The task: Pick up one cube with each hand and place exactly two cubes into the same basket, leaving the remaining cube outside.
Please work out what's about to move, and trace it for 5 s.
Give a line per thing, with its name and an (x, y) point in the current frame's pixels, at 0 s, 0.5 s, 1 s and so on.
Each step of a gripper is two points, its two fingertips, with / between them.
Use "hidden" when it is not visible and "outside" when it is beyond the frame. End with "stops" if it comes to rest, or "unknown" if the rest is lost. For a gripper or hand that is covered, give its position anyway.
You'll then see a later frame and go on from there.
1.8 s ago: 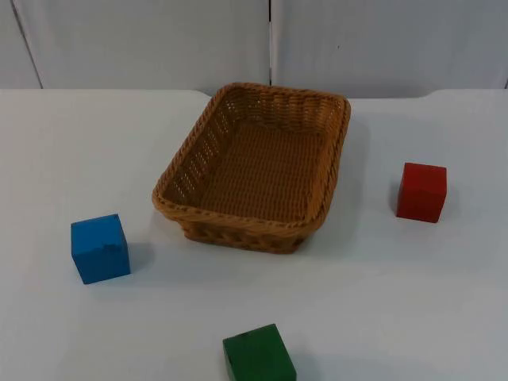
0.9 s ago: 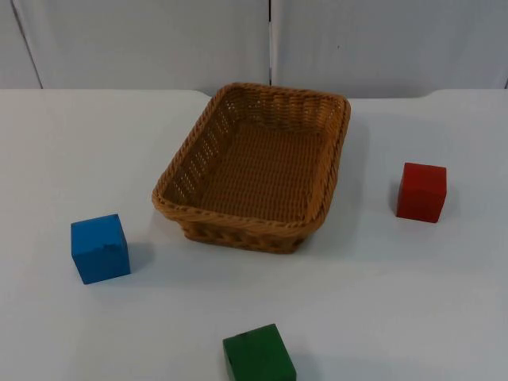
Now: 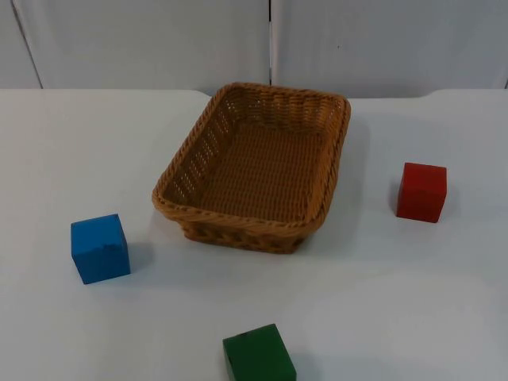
robot's left gripper: outside outside outside outside outside outside/(20, 135) outside/(57, 176) (10, 206)/(87, 183) (45, 237)/(117, 215) (52, 252)/(122, 231) (55, 266)/(124, 245)
robot's right gripper: outside outside outside outside outside outside (440, 126)/outside (432, 121)/(504, 124) (414, 152)/(483, 161) (391, 193)/(457, 203) (386, 194)/(450, 206)

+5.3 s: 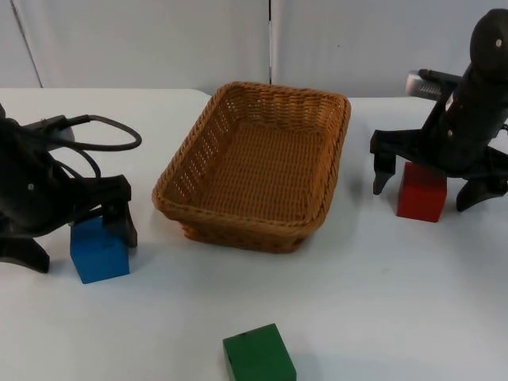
blue cube: (100, 248) (98, 250) (94, 252) (75, 185) (45, 105) (39, 90) (50, 73) (118, 79) (180, 110) (216, 143) (222, 168)
red cube: (422, 192) (423, 192) (424, 191) (464, 90) (496, 2) (498, 3) (461, 10) (395, 12) (349, 41) (317, 90) (306, 116)
robot's left gripper: (56, 265)/(124, 245) (71, 255)/(137, 240) (86, 258)/(124, 249) (71, 190)/(111, 182) (37, 96)/(82, 87) (34, 94)/(79, 86) (40, 80)/(84, 69) (117, 82)/(157, 75) (183, 99)/(219, 95) (214, 138)/(248, 139) (223, 168)/(255, 171)
robot's right gripper: (386, 193)/(449, 206) (385, 192)/(448, 205) (399, 191)/(433, 198) (438, 77)/(476, 79) outside outside (436, 2)/outside (360, 3)/outside (311, 36)/(342, 34) (290, 91)/(319, 90) (279, 114)/(306, 114)

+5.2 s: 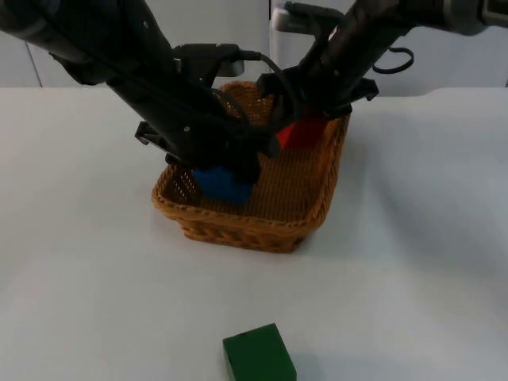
blue cube: (225, 179) (232, 184) (239, 189) stops
red cube: (302, 126) (294, 134) (286, 141) stops
robot's left gripper: (222, 172)/(254, 175) (223, 175)/(255, 179) (213, 174)/(270, 179) (213, 108)/(275, 111) (203, 17)/(272, 17) outside outside (110, 11)/(192, 19) outside outside outside
robot's right gripper: (275, 124)/(302, 124) (275, 125)/(302, 125) (268, 99)/(306, 100) (271, 15)/(313, 19) outside outside outside outside outside outside outside

